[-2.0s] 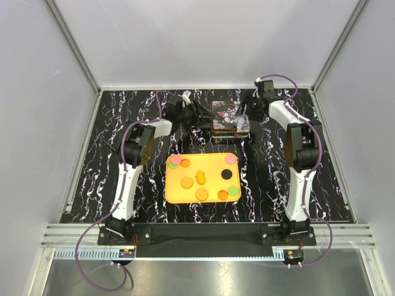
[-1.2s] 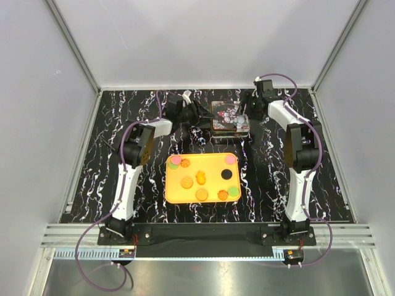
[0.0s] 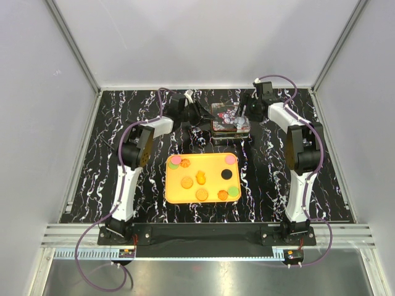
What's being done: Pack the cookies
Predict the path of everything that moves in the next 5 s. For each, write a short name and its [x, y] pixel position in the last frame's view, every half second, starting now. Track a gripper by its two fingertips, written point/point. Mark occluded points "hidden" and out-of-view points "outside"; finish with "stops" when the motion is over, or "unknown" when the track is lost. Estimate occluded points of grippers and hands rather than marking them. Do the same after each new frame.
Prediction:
left gripper: [215, 118]/[210, 124] [215, 118]/[209, 123] [215, 119]/[208, 123] [215, 121]/[207, 125] [214, 128]/[206, 134] [214, 129]/[206, 136] [214, 132]/[206, 139] [214, 132]/[207, 138] [214, 132]/[208, 137] [214, 131]/[208, 135] [214, 130]/[207, 133]

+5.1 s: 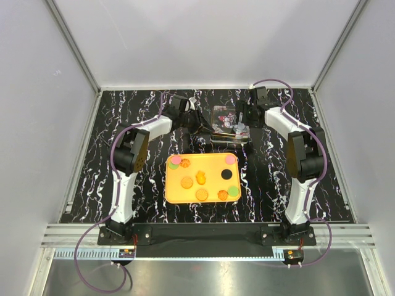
snowman tin lid: [230, 121] [228, 120] [227, 120] [226, 116] [229, 113] [231, 111] [231, 112] [233, 113] stops
square tin with cookies: [230, 128] [228, 128] [227, 128] [226, 128] [226, 129] [224, 130] [221, 131] [220, 131] stops
left gripper: [214, 130]/[207, 133] [213, 129]/[206, 133] [212, 127]/[205, 132] [210, 127]/[203, 132] [206, 122]/[199, 127] [208, 101]/[200, 105] [210, 102]/[202, 106] [219, 101]/[211, 107] [222, 103]/[215, 108] [224, 104]/[218, 108] [220, 104]/[216, 108]
right gripper: [237, 123]/[245, 125] [235, 122]/[244, 125] [233, 122]/[243, 125] [237, 120]/[246, 123] [241, 113]/[251, 117] [239, 108]/[248, 112] [238, 110]/[248, 113] [238, 110]/[248, 113] [243, 107]/[252, 112] [247, 105]/[256, 110] [248, 104]/[256, 109]

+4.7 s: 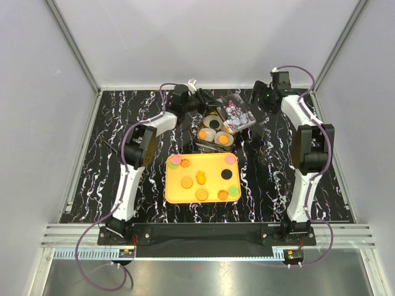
snowman tin lid: [236, 113] [232, 115] [229, 116] [226, 118] [223, 118] [219, 117] [221, 118] [224, 116] [226, 116] [225, 117] [224, 120]
left gripper: [223, 103]/[218, 107] [219, 104]/[214, 108] [215, 105]/[211, 109] [208, 104]/[205, 109] [196, 107]/[193, 114] [191, 125]/[186, 131] [197, 134]/[192, 140] [202, 133]/[197, 138] [206, 135]/[201, 140] [201, 137]/[197, 142] [200, 135]/[194, 140]
right gripper: [251, 102]/[260, 107] [246, 106]/[253, 111] [242, 110]/[247, 115] [237, 114]/[242, 119] [234, 116]/[239, 122] [230, 118]/[236, 124] [232, 119]/[237, 125] [234, 117]/[239, 124] [236, 117]/[241, 123] [236, 118]/[241, 125] [235, 120]/[240, 126]

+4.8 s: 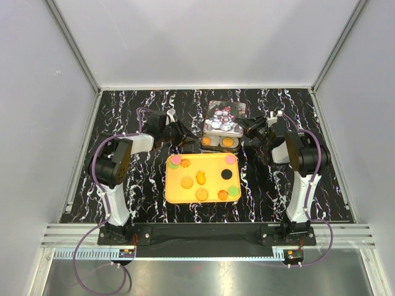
snowman tin lid: [225, 118] [222, 122] [220, 125] [220, 127] [220, 130] [220, 130] [220, 131] stops
left gripper: [199, 138]/[194, 142] [201, 130]/[195, 135] [203, 122]/[197, 129] [206, 125]/[198, 131] [208, 126]/[200, 133] [209, 127]/[201, 133] [210, 127]/[202, 133] [211, 127]/[202, 133] [211, 127]/[202, 132] [212, 125]/[203, 131] [213, 123]/[204, 129]
right gripper: [236, 119]/[241, 125] [232, 123]/[238, 129] [230, 126]/[236, 132] [230, 127]/[236, 133] [230, 129]/[237, 135] [231, 129]/[237, 135] [234, 129]/[239, 136] [241, 129]/[244, 136] [242, 125]/[248, 133] [238, 119]/[246, 126] [235, 122]/[244, 128]

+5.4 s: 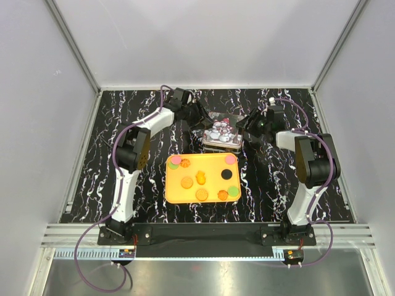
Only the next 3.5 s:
left gripper: [214, 123]/[205, 128] [214, 123]/[205, 128] [214, 123]/[205, 129] [215, 124]/[207, 129] [216, 125]/[207, 129] [216, 124]/[207, 129] [207, 113]/[200, 119] [198, 103]/[191, 110]
right gripper: [236, 124]/[244, 129] [236, 125]/[244, 130] [235, 125]/[244, 131] [233, 122]/[241, 128] [238, 118]/[245, 125] [239, 117]/[246, 124] [247, 108]/[254, 115] [257, 97]/[264, 106]

